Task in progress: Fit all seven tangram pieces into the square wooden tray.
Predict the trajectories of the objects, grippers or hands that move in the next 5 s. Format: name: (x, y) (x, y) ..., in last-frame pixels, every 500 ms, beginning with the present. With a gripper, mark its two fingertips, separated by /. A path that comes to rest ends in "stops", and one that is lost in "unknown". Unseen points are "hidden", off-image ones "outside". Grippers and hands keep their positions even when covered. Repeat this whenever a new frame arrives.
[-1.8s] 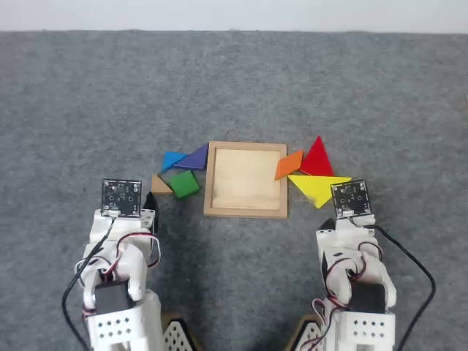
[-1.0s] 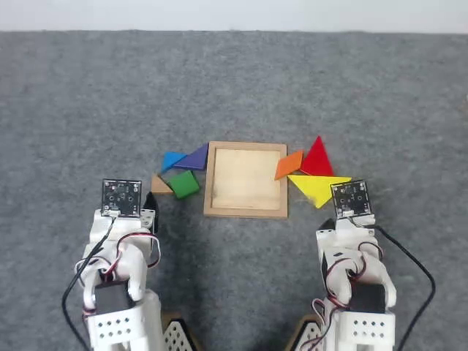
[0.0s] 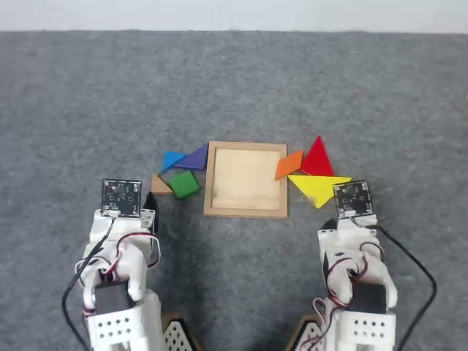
yellow large triangle: (319, 188) (319, 188) (319, 188) (323, 191) (332, 199) (340, 206) (344, 207) (292, 172) hidden hidden (247, 160)
right gripper: (332, 218)/(338, 218) (327, 203)/(337, 198) (322, 189)/(335, 177) (321, 192)/(338, 176) (325, 205)/(343, 187) (330, 217)/(348, 198) (331, 221)/(350, 201) (284, 180)/(301, 163) (239, 172)/(255, 153) (237, 170)/(253, 150) (253, 161)/(269, 144)

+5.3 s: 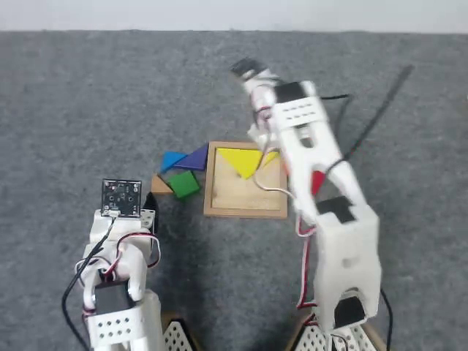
red large triangle: (319, 166) (319, 166) (319, 167) (319, 168) (320, 173) (322, 183) (324, 193) stops
right gripper: (271, 151)/(287, 137) (308, 170)/(327, 159) (306, 171)/(327, 161) (305, 172)/(328, 163) (305, 176)/(329, 168) (308, 184)/(331, 177) (311, 193)/(333, 186) (311, 193)/(334, 189) (310, 189)/(333, 189) (308, 185)/(333, 189) (308, 183)/(333, 189)

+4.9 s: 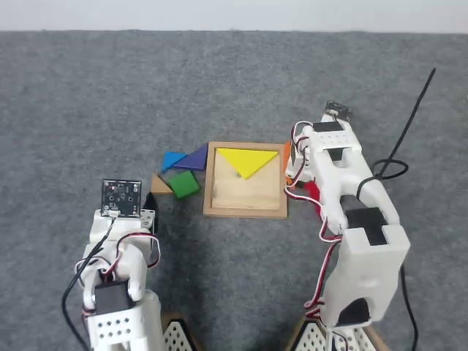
red large triangle: (324, 195) (324, 195) (322, 187) hidden hidden hidden hidden hidden (226, 183) stops
right gripper: (308, 183)/(333, 189) (311, 183)/(333, 189) (311, 178)/(333, 181) (282, 185)/(297, 174) (255, 190)/(260, 172) (245, 188)/(237, 171) (245, 185)/(230, 168) (245, 183)/(230, 165) (241, 179)/(233, 159) (234, 184)/(242, 165) (228, 191)/(239, 175)

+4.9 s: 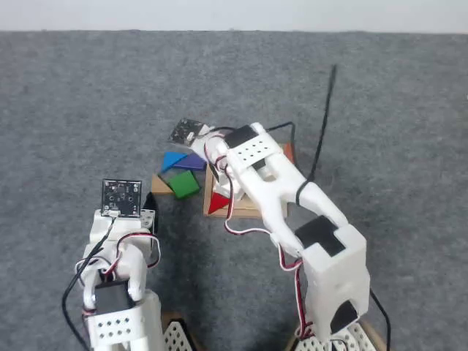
right gripper: (229, 193)/(241, 176) (223, 186)/(234, 171) (220, 185)/(230, 170) (221, 182)/(231, 168) (224, 193)/(234, 180) (228, 188)/(237, 177) (232, 178)/(239, 168) (232, 187)/(239, 179) (232, 197)/(239, 190) (242, 202)/(248, 195) (258, 205)/(264, 198)

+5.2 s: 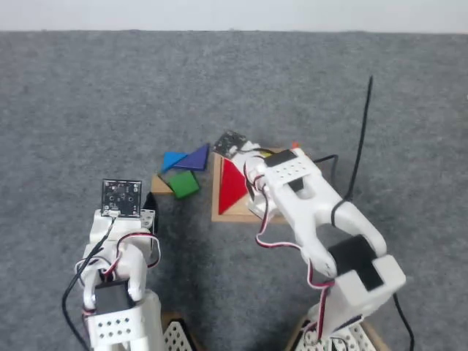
yellow large triangle: (254, 164) (263, 178) (261, 175) (258, 171) stops
red large triangle: (231, 184) (241, 199) (239, 196) (237, 192) stops
orange parallelogram: (298, 165) (315, 173) (315, 173) (315, 173) hidden (315, 173) (333, 167) (330, 166) (327, 166) (323, 165) (296, 176)
square wooden tray: (254, 184) (263, 200) (263, 197) (262, 193) stops
right gripper: (265, 209)/(271, 203) (272, 216)/(278, 209) (263, 201)/(269, 194) (275, 192)/(281, 186) (316, 183)/(322, 178) (308, 178)/(322, 173) (325, 173)/(344, 169) (322, 171)/(339, 164) (319, 170)/(335, 162) (315, 169)/(331, 161) (288, 177)/(304, 170)

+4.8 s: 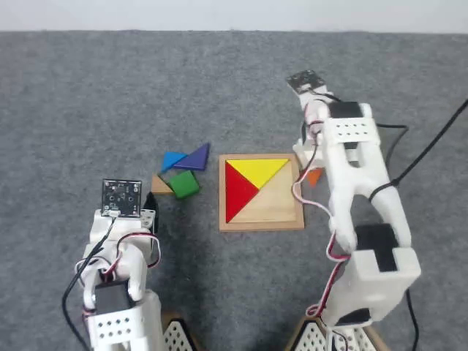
orange parallelogram: (316, 165) (276, 184) (277, 176) (283, 177) (285, 179) stops
left gripper: (145, 193)/(151, 192) (145, 193)/(151, 192) (145, 193)/(151, 192) (145, 193)/(151, 192) (145, 193)/(151, 192) (145, 193)/(151, 192) (145, 193)/(151, 192) (165, 194)/(171, 193) (206, 203)/(212, 203) (133, 184)/(140, 184) (123, 171)/(129, 173)
right gripper: (307, 168)/(324, 161) (268, 183)/(284, 178) (268, 174)/(286, 172) (272, 179)/(292, 174) (274, 181)/(295, 176) (271, 173)/(291, 170) (269, 179)/(288, 174) (320, 211)/(336, 208) (350, 246)/(362, 243) (348, 254)/(358, 252) (346, 256)/(356, 253)

